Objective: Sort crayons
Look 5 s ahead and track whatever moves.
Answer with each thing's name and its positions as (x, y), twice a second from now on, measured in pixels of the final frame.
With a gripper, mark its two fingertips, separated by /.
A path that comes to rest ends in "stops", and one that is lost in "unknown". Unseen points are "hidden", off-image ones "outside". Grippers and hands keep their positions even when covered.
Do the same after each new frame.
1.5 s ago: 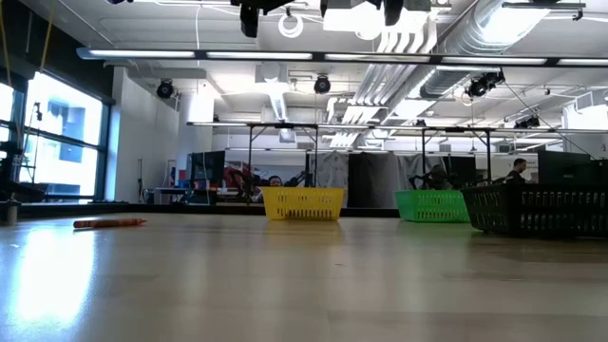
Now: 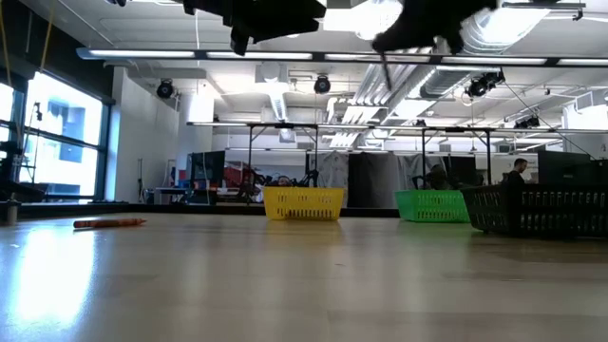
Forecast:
orange crayon: (109, 223) (109, 223) (109, 223) (109, 223) (109, 223) (109, 223) (109, 223) (109, 223) (120, 217) (186, 174) (286, 76)
robot's left gripper: (319, 25)/(325, 15) (320, 23)/(325, 13) (319, 25)/(324, 16) (298, 82)/(303, 76) (196, 177)/(203, 176) (114, 199)/(124, 200) (91, 218)/(101, 221) (88, 225)/(97, 228) (89, 234)/(90, 234) (173, 183)/(173, 183) (298, 74)/(298, 74)
robot's right gripper: (376, 48)/(376, 48) (486, 168)/(487, 168) (491, 183)/(495, 183) (456, 127)/(462, 131) (421, 59)/(421, 66) (406, 76)/(408, 79) (399, 85)/(402, 87) (399, 85)/(402, 88) (399, 86)/(402, 88) (399, 86)/(402, 89) (365, 53)/(367, 62)

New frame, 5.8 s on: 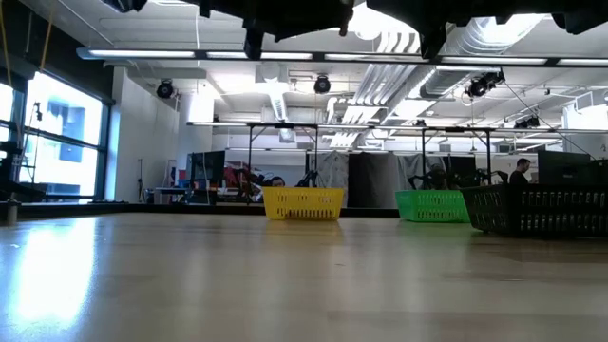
orange crayon: (348, 8) (353, 10) (353, 11) (353, 12) (353, 13) (359, 39) (416, 102) (425, 176) hidden hidden hidden
robot's left gripper: (350, 21)/(350, 21) (354, 23)/(354, 23) (354, 25)/(354, 25) (354, 25)/(354, 25) (354, 29)/(354, 29) (350, 35)/(356, 28) (347, 49)/(357, 38) (347, 49)/(357, 38) (347, 49)/(357, 38) (342, 52)/(353, 42) (330, 36)/(339, 26)
robot's right gripper: outside outside/(363, 5) outside/(361, 6) outside/(348, 13) (325, 0)/(326, 9) (324, 15)/(324, 15) (397, 104)/(397, 104) (414, 171)/(414, 171) (414, 187)/(417, 187) (404, 177)/(409, 179) (415, 99)/(416, 103)

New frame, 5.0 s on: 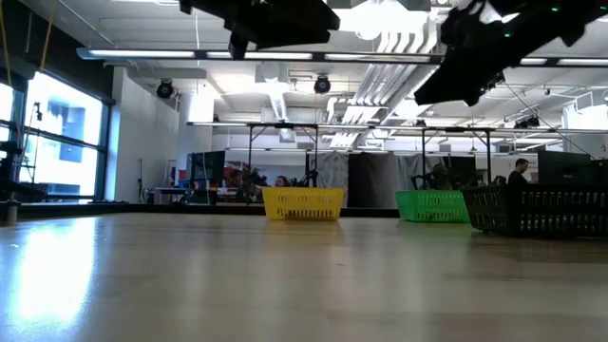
robot's left gripper: (330, 36)/(339, 26) (309, 20)/(318, 11) (309, 24)/(317, 17) (308, 25)/(317, 18) (307, 29)/(315, 22) (307, 31)/(315, 25) (307, 33)/(316, 26) (304, 42)/(312, 35) stops
robot's right gripper: (415, 99)/(416, 103) (445, 66)/(440, 76) (466, 87)/(460, 95) (466, 132)/(462, 135) (470, 152)/(466, 153) (474, 144)/(469, 147) (475, 146)/(470, 149) (482, 202)/(478, 201) (468, 144)/(465, 148) (472, 80)/(469, 88) (476, 67)/(473, 76)

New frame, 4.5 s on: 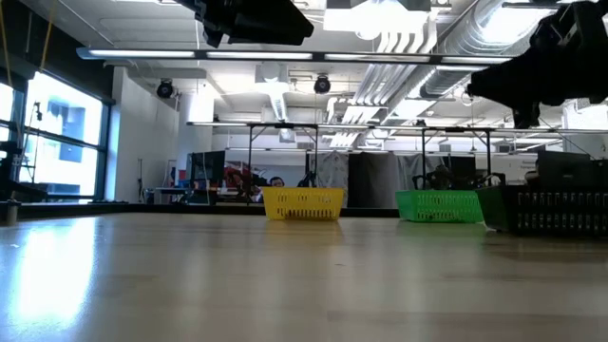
robot's left gripper: (304, 39)/(312, 33) (304, 40)/(312, 34) (304, 41)/(311, 34) (305, 43)/(312, 37) (304, 43)/(312, 37) (290, 26)/(295, 19) (214, 54)/(209, 41) (162, 73)/(154, 62) (152, 73)/(144, 65) (157, 76)/(153, 71) (167, 95)/(168, 91)
robot's right gripper: (472, 80)/(469, 88) (476, 67)/(473, 76) (466, 105)/(469, 110) (491, 118)/(498, 121) (502, 121)/(509, 124) stops

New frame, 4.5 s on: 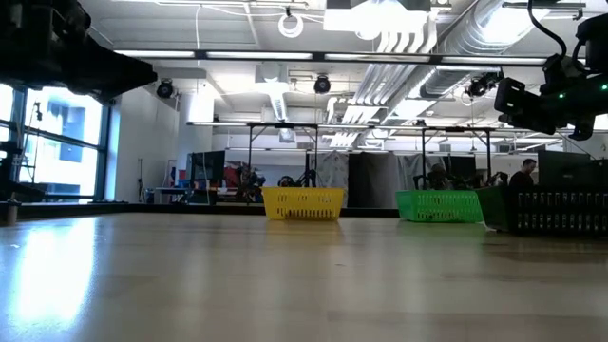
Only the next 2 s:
robot's left gripper: (157, 76)/(153, 71) (167, 95)/(168, 91) (150, 115)/(156, 109) (136, 118)/(143, 114) (135, 119)/(142, 114)

